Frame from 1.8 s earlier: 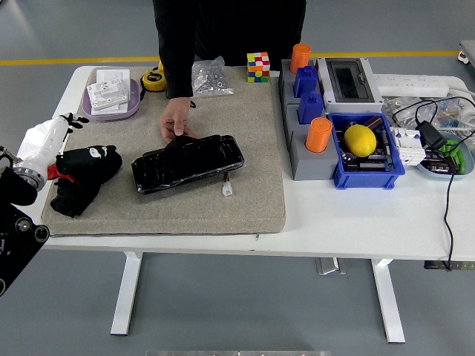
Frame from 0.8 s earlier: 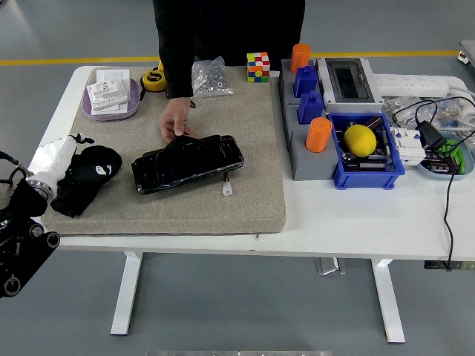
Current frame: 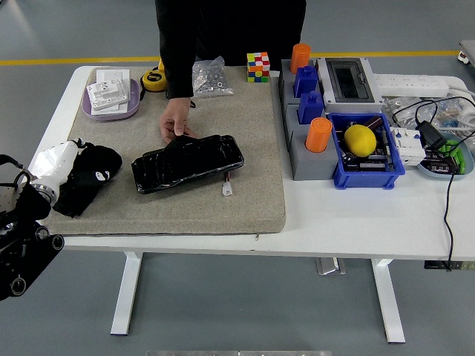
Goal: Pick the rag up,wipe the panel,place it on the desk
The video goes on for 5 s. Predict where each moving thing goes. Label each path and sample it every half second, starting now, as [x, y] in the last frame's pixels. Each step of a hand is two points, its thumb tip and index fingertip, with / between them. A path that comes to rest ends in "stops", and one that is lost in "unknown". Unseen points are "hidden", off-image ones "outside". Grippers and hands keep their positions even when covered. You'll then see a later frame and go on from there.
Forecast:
black rag with red trim: [83, 179] [82, 179] [82, 180] [83, 181] [83, 172] [95, 169] [111, 172] [132, 175] [154, 173] [175, 170] [191, 166]
left white robot hand: [117, 174]/[94, 147] [112, 175]/[92, 148] [109, 176]/[91, 150] [109, 177]/[92, 151] [108, 165]/[92, 141] [121, 162]/[104, 136] [138, 166]/[122, 139] [158, 170]/[145, 142] [181, 170]/[169, 141] [203, 167]/[194, 138] [219, 164]/[212, 135]

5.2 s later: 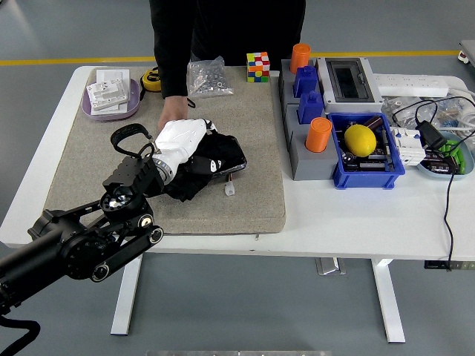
black rag with red trim: [197, 165] [217, 169] [210, 169] [190, 168] [165, 169] [147, 175] [131, 179] [142, 181] [169, 179] [194, 175] [210, 172]
left white robot hand: [224, 163]/[217, 133] [242, 168]/[237, 139] [237, 169]/[230, 138] [217, 166]/[210, 137] [194, 166]/[188, 137] [177, 173]/[168, 142] [160, 177]/[151, 145] [171, 179]/[163, 148] [197, 179]/[190, 148] [220, 175]/[215, 144] [234, 173]/[229, 142]

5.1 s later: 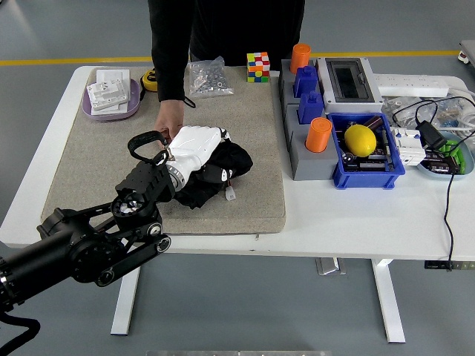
black rag with red trim: [212, 172] [214, 172] [205, 174] [184, 174] [161, 176] [135, 179] [122, 180] [136, 178] [168, 175] [189, 170] [205, 170]
left white robot hand: [235, 173]/[230, 142] [239, 172]/[233, 143] [230, 174]/[224, 144] [210, 174]/[204, 144] [190, 175]/[183, 145] [164, 177]/[155, 147] [150, 178]/[140, 147] [164, 177]/[156, 145] [198, 176]/[192, 145] [216, 171]/[211, 140] [230, 172]/[225, 141]

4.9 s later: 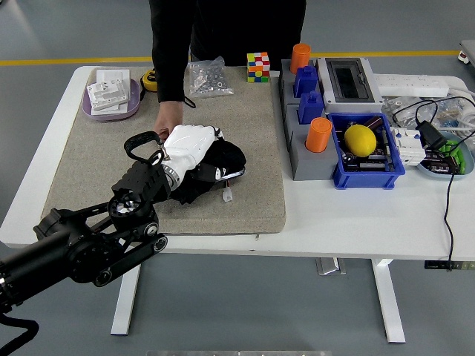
black rag with red trim: [203, 170] [214, 172] [194, 171] [174, 172] [145, 177] [128, 178] [105, 175] [88, 173] [84, 175] [85, 179] [86, 180]
left white robot hand: [229, 171]/[223, 141] [238, 174]/[234, 143] [222, 174]/[217, 143] [205, 174]/[200, 143] [176, 177]/[169, 146] [157, 176]/[149, 146] [132, 173]/[120, 144] [114, 170]/[99, 142] [111, 171]/[95, 143] [111, 174]/[96, 145] [118, 176]/[98, 142]

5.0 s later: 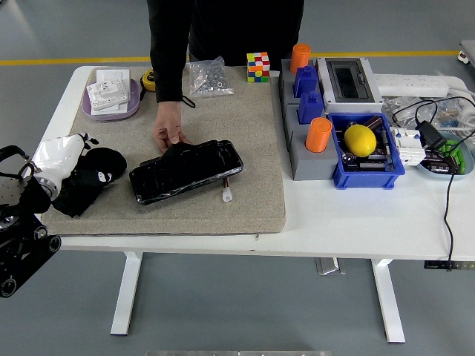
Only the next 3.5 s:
left white robot hand: [118, 176]/[98, 142] [117, 170]/[94, 138] [118, 149]/[95, 120] [116, 118]/[93, 96] [119, 95]/[98, 73] [116, 78]/[94, 59] [117, 82]/[98, 67] [111, 74]/[102, 67]

